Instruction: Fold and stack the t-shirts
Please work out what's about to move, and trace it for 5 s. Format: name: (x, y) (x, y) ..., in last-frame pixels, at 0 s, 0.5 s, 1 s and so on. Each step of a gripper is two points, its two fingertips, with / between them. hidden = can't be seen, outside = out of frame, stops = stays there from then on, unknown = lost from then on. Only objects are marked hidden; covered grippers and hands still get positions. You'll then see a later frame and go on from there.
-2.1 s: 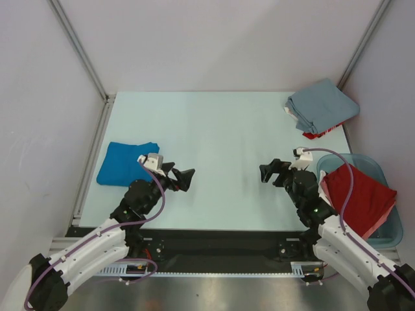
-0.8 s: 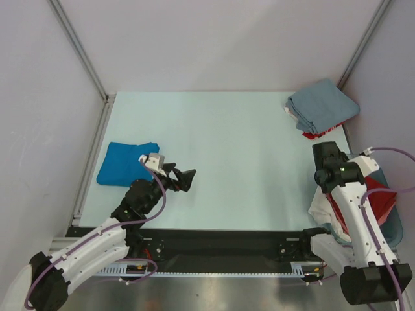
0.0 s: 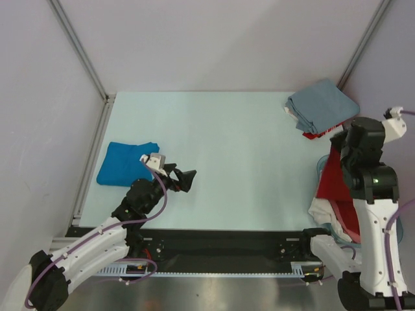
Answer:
dark red t-shirt: (340, 181) (263, 153) (224, 154) (230, 159) (229, 160) (231, 160) (243, 159) (254, 158) (253, 161) (252, 163) (247, 169)
robot's left gripper: (176, 164)/(195, 170) (176, 164)/(195, 170) (175, 166)/(194, 171) (178, 168)/(194, 170) (174, 167)/(191, 168) (174, 167)/(191, 168) (174, 167)/(191, 168) (185, 166)/(196, 166) (194, 170)/(206, 170) (196, 169)/(196, 169) (166, 154)/(166, 154)
robot's right gripper: (341, 133)/(341, 133) (273, 84)/(273, 84) (277, 164)/(286, 168) (246, 160)/(259, 161) (215, 143)/(226, 142) (262, 155)/(262, 155) (302, 163)/(302, 163) (332, 165)/(332, 165) (330, 171)/(330, 171) (327, 167)/(327, 167) (335, 133)/(335, 133)

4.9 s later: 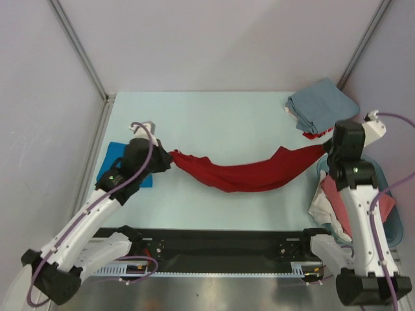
dark red t-shirt: (248, 171) (241, 158) (228, 164) (224, 176) (224, 168) stops
folded bright blue t-shirt: (128, 165) (128, 165) (128, 165) (128, 165) (128, 165) (128, 165) (128, 164) (125, 164) (111, 166) stops
robot's left gripper: (171, 157)/(171, 157) (159, 146)/(159, 146) (140, 142)/(140, 142) (134, 135)/(134, 135) (160, 131)/(176, 125) (145, 155)/(164, 146) (155, 174)/(171, 165) (148, 166)/(162, 155) (130, 171)/(142, 156) (140, 172)/(156, 160) (139, 193)/(155, 180)
robot's right gripper: (335, 142)/(335, 142) (311, 117)/(311, 117) (317, 119)/(317, 119) (325, 116)/(325, 116) (287, 113)/(302, 122) (294, 159)/(305, 166) (290, 177)/(298, 183) (291, 178)/(299, 184) (294, 184)/(302, 191) (292, 192)/(299, 197) (293, 190)/(293, 190)

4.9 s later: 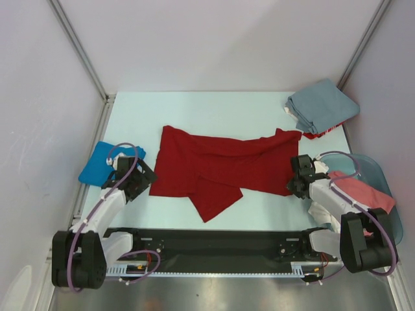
dark red t-shirt: (224, 168) (224, 168) (224, 168) (224, 168) (224, 168) (224, 168) (224, 168) (215, 147) (206, 151) (218, 181) (216, 111)
robot's left gripper: (139, 191)/(155, 178) (138, 194)/(152, 182) (145, 190)/(154, 182) (146, 192)/(156, 183) (144, 199)/(154, 192) (149, 192)/(154, 188) (153, 189)/(153, 189) (133, 99)/(133, 99) (64, 90)/(64, 90) (116, 57)/(116, 57) (135, 10)/(135, 10)
robot's right gripper: (292, 189)/(294, 191) (293, 190)/(293, 190) (293, 192)/(293, 192) (293, 192)/(293, 192) (293, 192)/(293, 192) (292, 192)/(292, 192) (292, 191)/(292, 191) (301, 109)/(301, 109) (371, 107)/(371, 107) (355, 91)/(355, 91) (318, 56)/(318, 56)

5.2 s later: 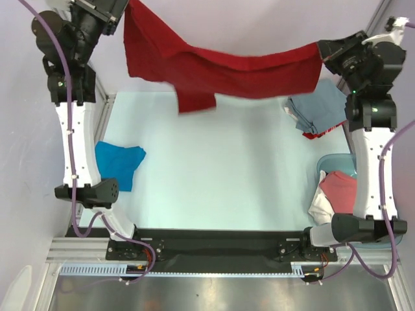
dark red t-shirt: (213, 68) (230, 109) (226, 133) (228, 145) (229, 148) (229, 151) (228, 147) (228, 138) (228, 137) stops
robot's left gripper: outside (178, 110)/(178, 110) (166, 158)/(166, 158) (160, 178)/(160, 178) (156, 185)/(156, 185) (155, 193)/(155, 193) (154, 173)/(154, 173) (160, 145)/(160, 145) (162, 132)/(162, 132) (163, 123)/(163, 123) (156, 121)/(171, 109)
robot's right gripper: (318, 44)/(318, 44) (288, 122)/(288, 122) (287, 162)/(287, 162) (303, 173)/(303, 173) (306, 184)/(306, 184) (307, 186)/(307, 186) (307, 176)/(307, 176) (304, 156)/(304, 156) (302, 150)/(302, 150) (300, 143)/(300, 143) (299, 144)/(306, 152)

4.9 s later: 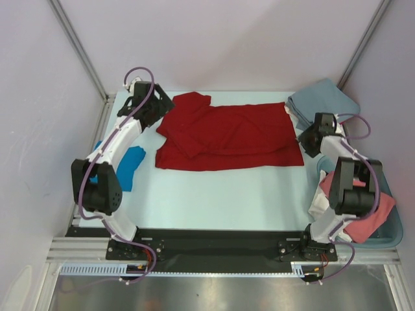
dark red t-shirt: (227, 134) (227, 134) (227, 134) (227, 134) (227, 134) (227, 134) (227, 134) (227, 134) (225, 135) (223, 136) (220, 144)
robot's left gripper: (157, 118)/(172, 105) (155, 154)/(168, 143) (155, 171)/(166, 161) (154, 169)/(165, 159) (154, 169)/(165, 159) (163, 175)/(171, 168) (165, 175)/(170, 168) (166, 170)/(170, 163) (164, 162)/(164, 162) (154, 133)/(154, 133) (149, 168)/(149, 168)
robot's right gripper: (298, 142)/(306, 150) (296, 161)/(301, 167) (296, 157)/(301, 164) (294, 156)/(300, 162) (293, 160)/(296, 162) (295, 158)/(295, 158) (295, 160)/(295, 160) (295, 159)/(295, 159) (296, 158)/(296, 158) (303, 138)/(303, 138) (298, 170)/(298, 170)

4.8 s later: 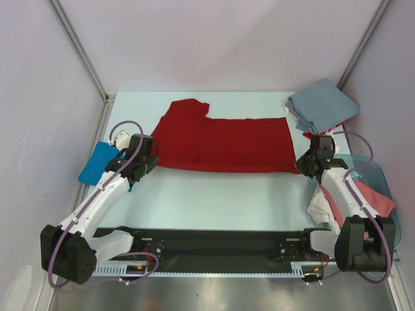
dark red t-shirt: (221, 140) (219, 152) (217, 156) (217, 156) (217, 156) (217, 156) (217, 156) (217, 156) (217, 156) (217, 157) (218, 160)
robot's left gripper: (151, 161)/(151, 161) (149, 187)/(150, 186) (140, 190)/(152, 180) (149, 149)/(167, 140) (164, 115)/(181, 107) (167, 103)/(184, 96) (166, 115)/(180, 108) (165, 114)/(179, 108) (173, 114)/(173, 114) (170, 103)/(170, 103) (168, 119)/(168, 119)
robot's right gripper: (298, 167)/(298, 167) (298, 181)/(300, 183) (295, 179)/(300, 184) (288, 153)/(292, 155) (284, 123)/(290, 126) (283, 121)/(289, 123) (284, 124)/(284, 124) (282, 126)/(282, 126) (281, 126)/(281, 126) (285, 119)/(285, 119) (290, 131)/(290, 131)

